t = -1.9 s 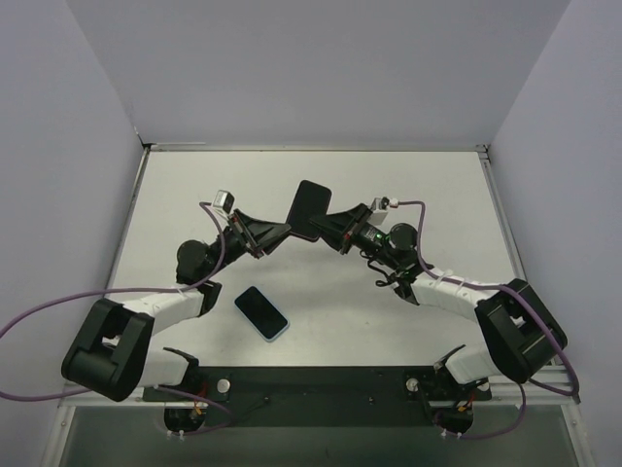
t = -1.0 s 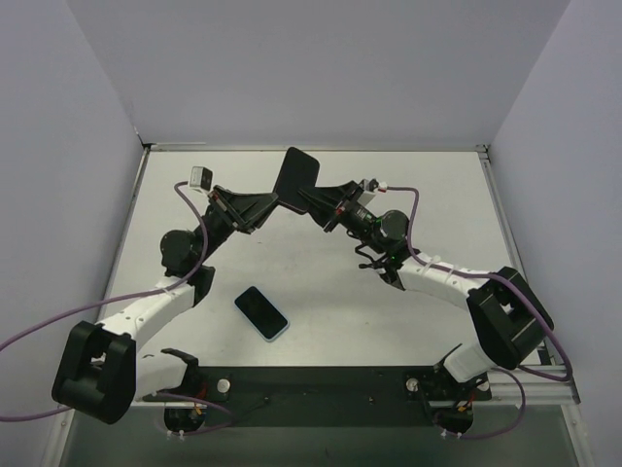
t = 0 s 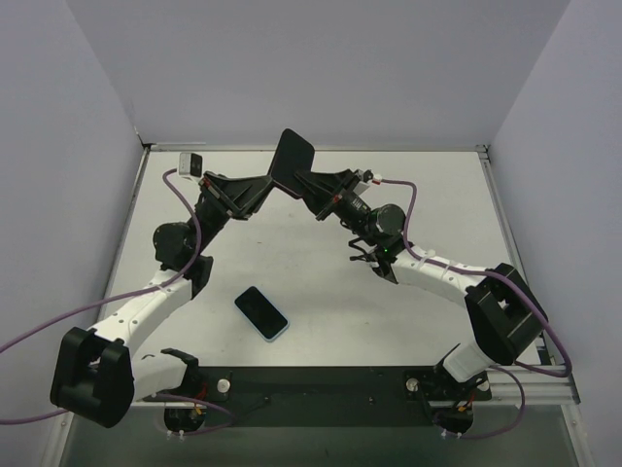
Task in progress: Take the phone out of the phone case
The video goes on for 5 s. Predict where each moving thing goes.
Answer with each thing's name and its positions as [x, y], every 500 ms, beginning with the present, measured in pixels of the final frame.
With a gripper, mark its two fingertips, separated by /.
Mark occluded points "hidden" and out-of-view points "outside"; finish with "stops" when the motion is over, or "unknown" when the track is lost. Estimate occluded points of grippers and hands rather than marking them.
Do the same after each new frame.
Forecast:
black phone in dark purple case: [291, 163] [290, 162] [289, 160] [301, 165] [323, 187] [328, 215] [328, 225] [326, 227] stops
robot's left gripper: [275, 177]/[272, 176] [275, 173]/[272, 172] [272, 173]/[269, 172] [273, 185]/[271, 185] [273, 224]/[254, 229] [298, 253]/[296, 255] [304, 257]/[305, 262] [315, 254]/[312, 258] stops
robot's right gripper: [295, 173]/[291, 178] [295, 170]/[291, 174] [293, 169]/[289, 174] [309, 175]/[305, 180] [331, 186]/[329, 190] [337, 231]/[335, 233] [335, 234]/[333, 237] stops

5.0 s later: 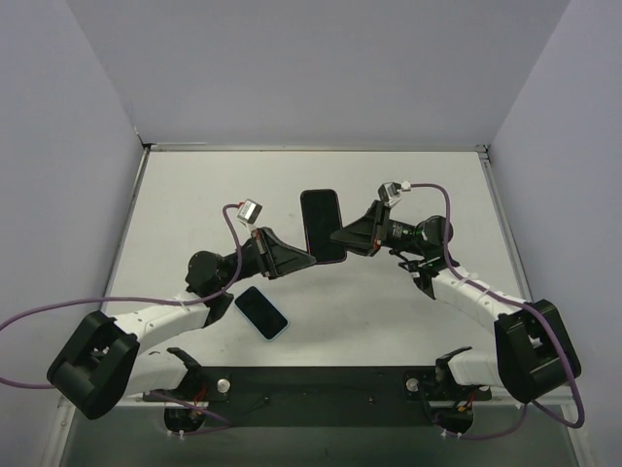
black phone in dark purple case: [323, 227] [312, 216] [297, 209] [291, 215] [289, 216] [284, 213] [280, 210] [292, 218] [303, 222] [307, 211] [304, 210]
robot's left gripper: [317, 257]/[317, 257] [314, 250]/[314, 250] [309, 238]/[308, 239] [306, 243]/[305, 245] [297, 244]/[296, 246] [292, 238]/[291, 242] [287, 236]/[287, 238] [270, 226]/[269, 242] [273, 235]/[273, 236] [291, 238]/[291, 240] [297, 237]/[295, 240]
robot's right gripper: [331, 236]/[329, 238] [322, 228]/[321, 231] [307, 211]/[304, 216] [303, 216]/[300, 220] [299, 218]/[296, 223] [293, 214]/[290, 220] [293, 215]/[289, 221] [306, 231]/[305, 236] [313, 224]/[312, 228] [317, 215]/[315, 219] [314, 214]/[313, 218]

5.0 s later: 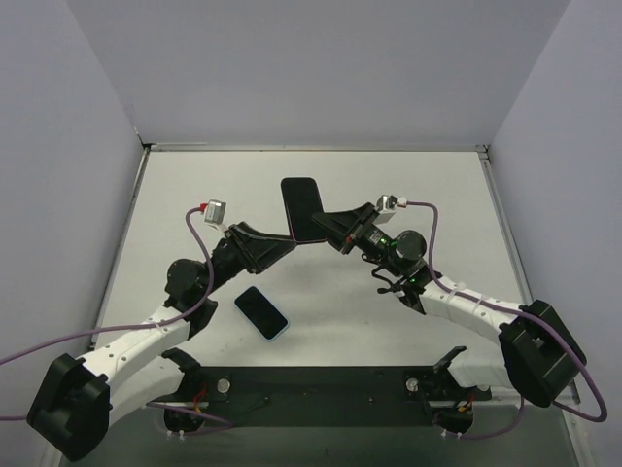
robot's left gripper: [297, 237]/[295, 240] [297, 237]/[297, 238] [296, 236]/[296, 236] [296, 236]/[296, 237] [300, 234]/[299, 237] [302, 235]/[302, 235] [301, 234]/[300, 235] [296, 229]/[295, 230] [297, 229]/[296, 229] [297, 229]/[297, 229] [294, 224]/[293, 224]

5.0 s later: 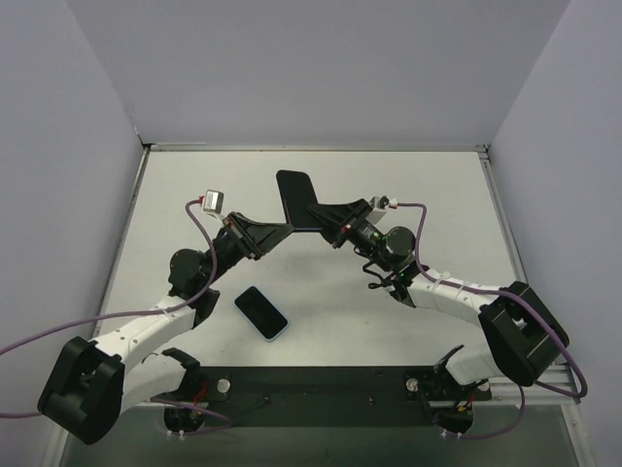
black phone in dark purple case: [299, 201] [297, 198] [299, 192] [300, 192] [300, 193] [302, 192] [297, 188] [291, 183] [285, 184] [306, 213] [315, 222]
robot's left gripper: [293, 224]/[292, 224] [290, 220]/[289, 221] [290, 216]/[290, 216] [290, 214]/[285, 218] [296, 216]/[291, 220] [297, 219]/[296, 219] [293, 217]/[293, 217] [290, 209]/[290, 210] [290, 211]/[290, 212] [250, 206]/[253, 210] [287, 239]/[288, 233]
robot's right gripper: [309, 205]/[307, 210] [307, 201]/[304, 206] [309, 197]/[306, 202] [310, 198]/[307, 203] [309, 200]/[307, 205] [310, 199]/[308, 203] [308, 195]/[304, 199] [302, 189]/[297, 194] [298, 192]/[293, 198] [316, 218]/[315, 223] [327, 224]/[327, 226]

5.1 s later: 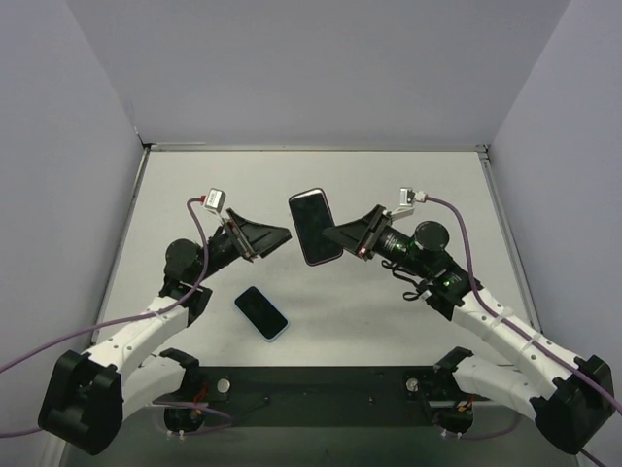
black phone in dark purple case: [316, 227] [314, 228] [312, 228] [309, 222] [307, 218] [302, 212] [295, 201] [290, 191] [288, 181] [287, 174] [287, 171]
robot's left gripper: [290, 234]/[289, 230] [307, 239]/[307, 233] [311, 227]/[310, 226] [309, 221]/[308, 220] [307, 218]/[306, 217] [307, 217]/[306, 216] [295, 202]/[294, 200] [290, 190]/[289, 188] [288, 180]/[286, 179] [289, 175]/[287, 174] [290, 172]/[288, 171]
robot's right gripper: [324, 231]/[326, 233] [317, 238]/[319, 240] [328, 234]/[331, 238] [340, 241]/[342, 245] [332, 237]/[334, 242] [332, 236]/[331, 237] [321, 213]/[318, 218] [320, 201]/[315, 206] [319, 191]/[314, 196] [321, 185]/[316, 190] [323, 182]/[317, 187]

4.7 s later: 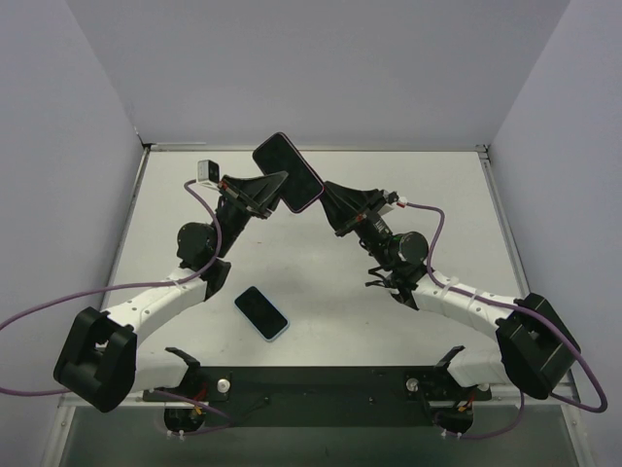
black phone in dark purple case: [288, 172] [287, 170] [286, 168] [284, 167] [284, 166] [288, 171] [295, 184] [303, 196] [322, 219] [344, 237] [343, 243]
robot's left gripper: [290, 174]/[288, 172] [289, 171]/[287, 170] [288, 170]/[286, 168] [286, 168]/[284, 166] [288, 169]/[286, 167] [288, 168]/[286, 167] [291, 170]/[289, 169] [306, 191]/[304, 188] [304, 224]/[300, 215] [294, 233]/[304, 227] [327, 252]/[354, 264]
robot's right gripper: [322, 184]/[317, 188] [322, 181]/[316, 186] [319, 180]/[314, 184] [318, 177]/[312, 182] [319, 179]/[314, 183] [314, 181]/[314, 184] [303, 188]/[303, 190] [318, 210]/[320, 212] [335, 236]/[338, 237] [354, 242]/[360, 244] [348, 254]/[353, 255]

